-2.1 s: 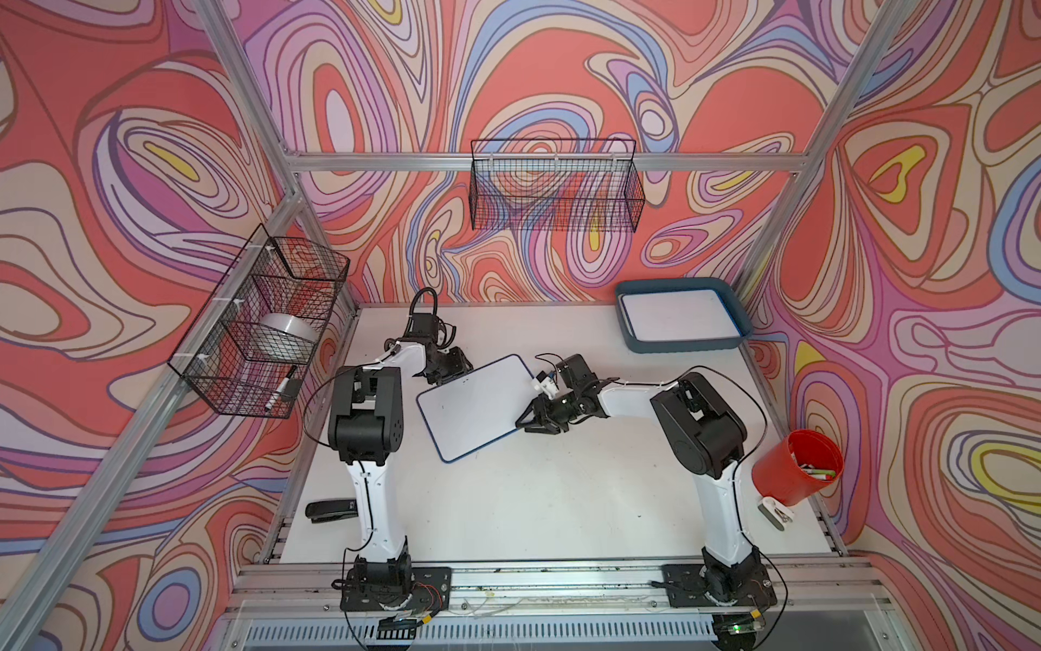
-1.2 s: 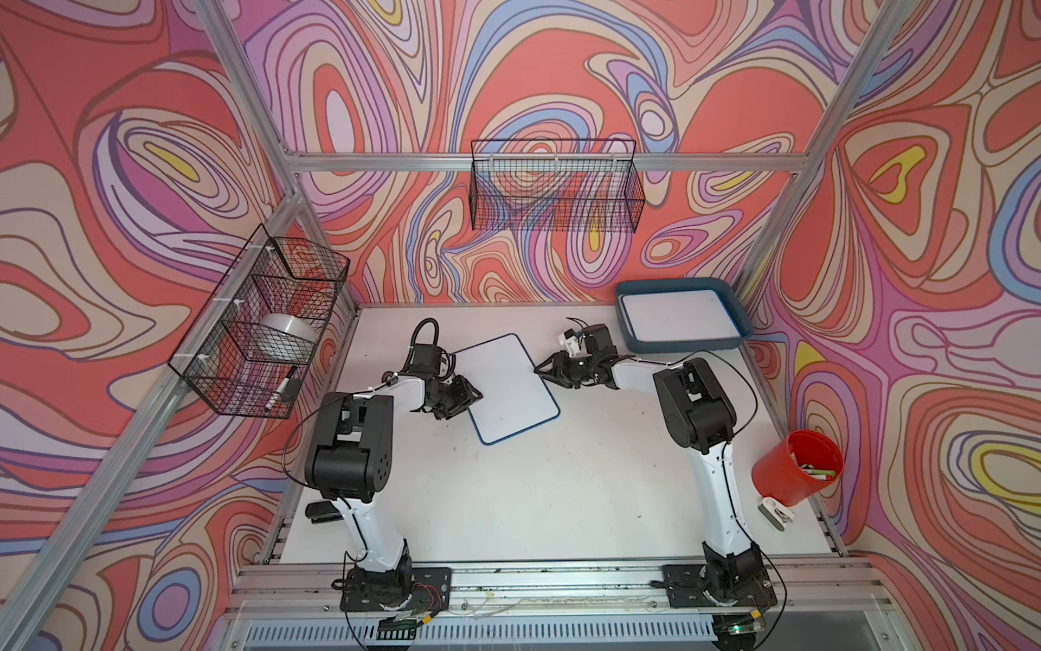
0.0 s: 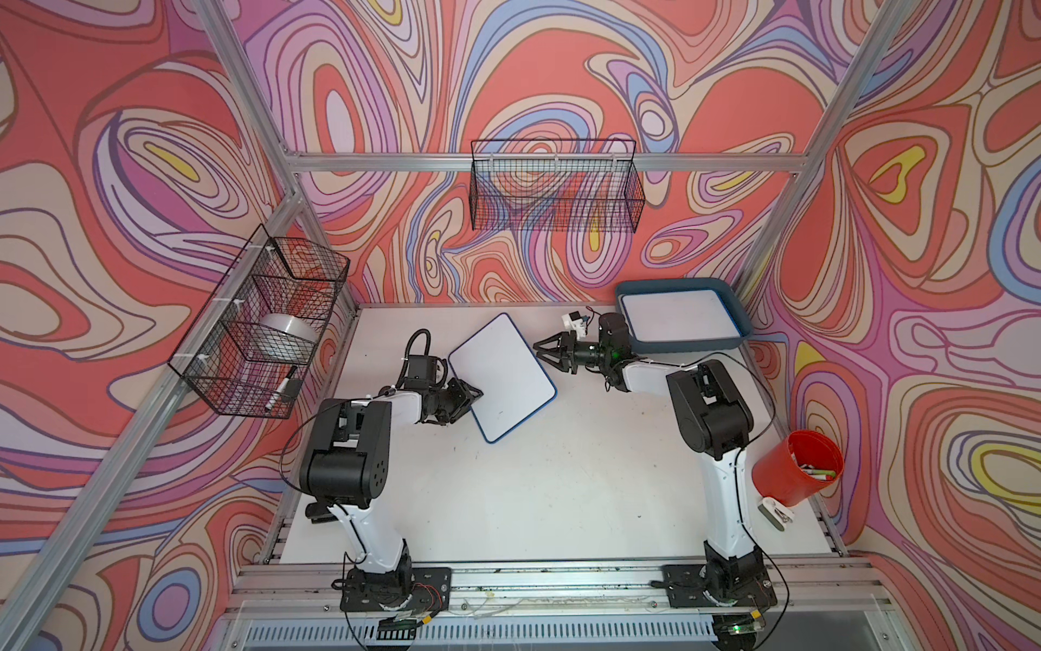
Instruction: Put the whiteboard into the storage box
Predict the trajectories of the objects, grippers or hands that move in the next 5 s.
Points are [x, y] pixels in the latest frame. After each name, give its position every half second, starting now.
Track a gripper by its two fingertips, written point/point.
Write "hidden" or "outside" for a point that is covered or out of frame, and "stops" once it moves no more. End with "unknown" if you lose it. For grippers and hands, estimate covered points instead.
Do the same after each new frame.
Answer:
blue-rimmed whiteboard: [503, 378] [506, 373] [509, 371] [512, 370] [521, 375] [530, 380] [531, 380] [532, 377] [536, 374] [543, 367] [546, 358]
robot's left gripper: [472, 407]/[482, 395] [484, 407]/[492, 396] [488, 409]/[496, 397] [495, 411]/[503, 400] [495, 411]/[504, 400] [495, 410]/[504, 400] [496, 407]/[505, 397] [492, 404]/[500, 393] [483, 405]/[491, 395] stops
robot's right gripper: [533, 348]/[535, 356] [534, 335]/[534, 344] [536, 332]/[536, 341] [529, 343]/[529, 353] [540, 354]/[543, 364] [548, 375]/[553, 383] [553, 372]/[558, 378] [556, 372]/[557, 373] [562, 370]/[563, 371] [569, 367]/[570, 368] [572, 360]/[572, 361]

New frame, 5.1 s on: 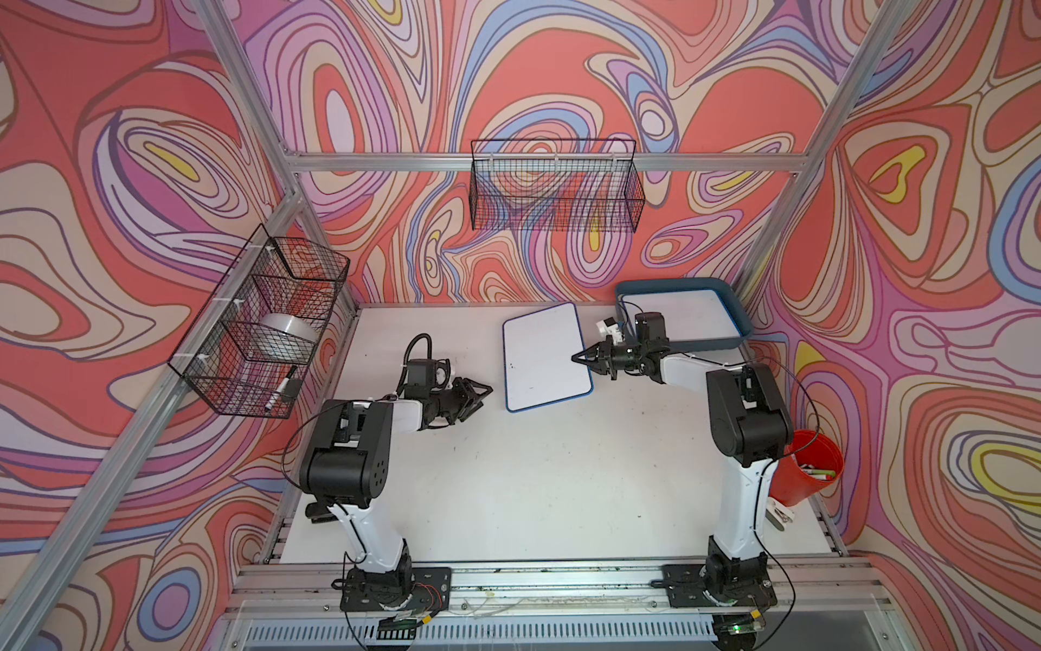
blue-rimmed whiteboard: [547, 356] [590, 319] [645, 321] [681, 324] [699, 331] [701, 334] [691, 330] [681, 321] [678, 313] stops
robot's right gripper: [573, 357]/[574, 358] [619, 328]/[619, 329] [672, 324]/[672, 325] [693, 336]/[693, 337] [707, 342]/[707, 343] [705, 346]/[705, 349] [692, 341]/[692, 348] [679, 325]/[679, 333] [669, 319]/[670, 327] [665, 314]/[667, 324] [669, 304]/[672, 315]

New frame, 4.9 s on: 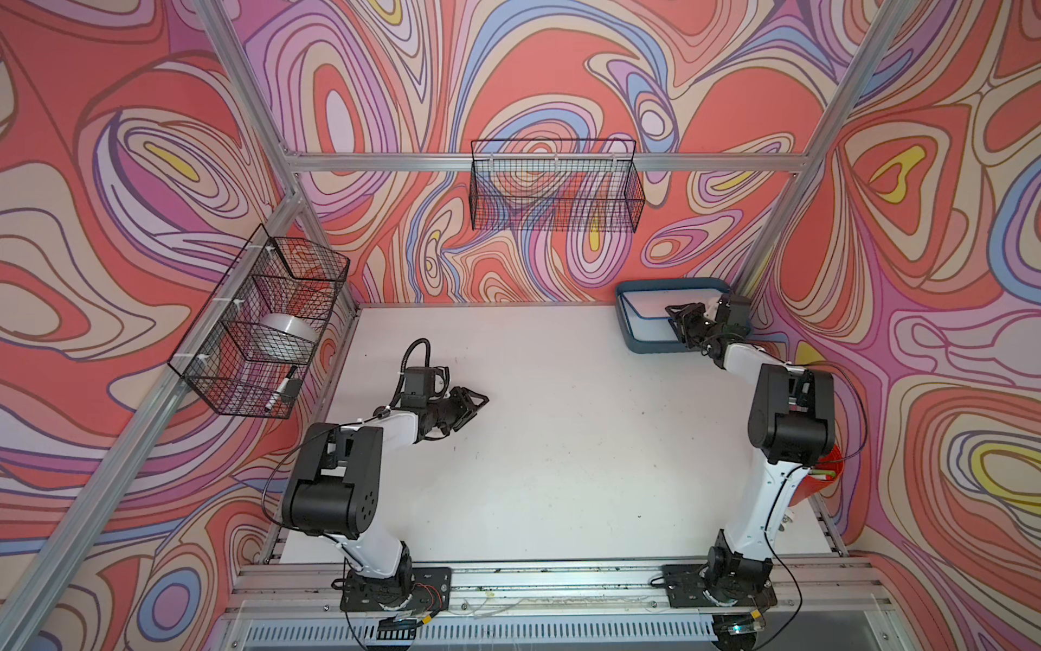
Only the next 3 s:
robot's left gripper: [476, 411]/[485, 401] [475, 409]/[484, 399] [462, 392]/[473, 384] [399, 386]/[431, 369] [371, 430]/[410, 412] [378, 415]/[418, 404] [392, 388]/[431, 383]
robot's right gripper: [668, 307]/[670, 319] [674, 290]/[677, 301] [677, 312]/[685, 320] [682, 348]/[700, 353] [689, 379]/[709, 385] [674, 380]/[704, 386] [662, 375]/[698, 379]

